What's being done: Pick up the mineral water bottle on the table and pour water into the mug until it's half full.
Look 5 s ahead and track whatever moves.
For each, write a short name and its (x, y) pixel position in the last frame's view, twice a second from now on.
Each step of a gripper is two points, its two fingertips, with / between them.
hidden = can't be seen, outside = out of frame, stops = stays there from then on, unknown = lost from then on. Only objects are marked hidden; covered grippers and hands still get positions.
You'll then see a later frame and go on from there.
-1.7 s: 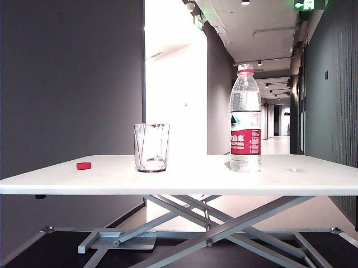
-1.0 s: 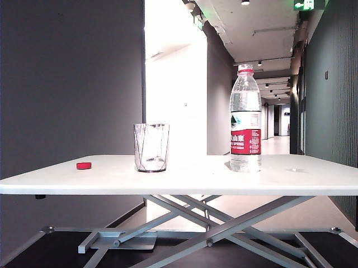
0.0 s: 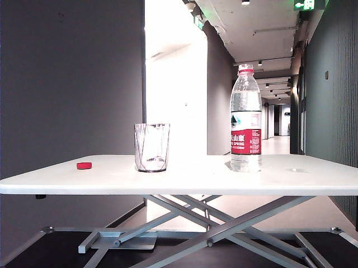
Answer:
robot's right gripper: outside outside (357, 31)/outside (303, 72)/(336, 74) (266, 103)/(289, 107) (252, 124)/(272, 126) (237, 123)/(255, 124) (231, 123)/(249, 123) (232, 126)/(250, 127) (235, 126)/(251, 127) (238, 126)/(245, 127)

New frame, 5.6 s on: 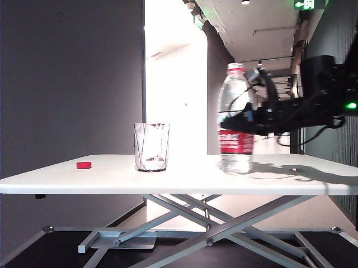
clear water bottle with red label: (236, 120) (212, 119) (207, 117) (209, 118) (211, 121) (213, 121) (219, 122) (219, 119) (218, 116) stops
robot's right gripper: (224, 125)/(231, 126) (202, 125)/(215, 122) (199, 124)/(212, 117) (210, 132)/(220, 121) (206, 135)/(212, 122) (214, 135)/(219, 120) (223, 134)/(225, 118) (223, 131)/(224, 115) (223, 126)/(222, 110) stops

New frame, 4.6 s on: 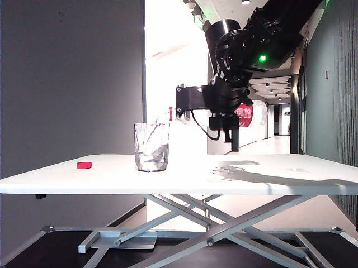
clear water bottle with red label: (218, 114) (218, 113) (218, 113) (206, 112) (203, 110) (205, 107) (205, 120) stops
robot's right gripper: (224, 124)/(222, 108) (224, 124)/(222, 108) (223, 123)/(222, 107) (209, 124)/(215, 109) (194, 122)/(207, 114) (195, 116)/(206, 114) (194, 125)/(202, 125) (190, 127)/(197, 127) (189, 127)/(202, 127) (222, 119)/(227, 127) (249, 115)/(249, 116)

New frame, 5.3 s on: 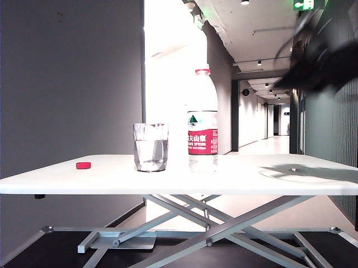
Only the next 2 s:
robot's right gripper: (278, 88)/(278, 88) outside outside outside outside

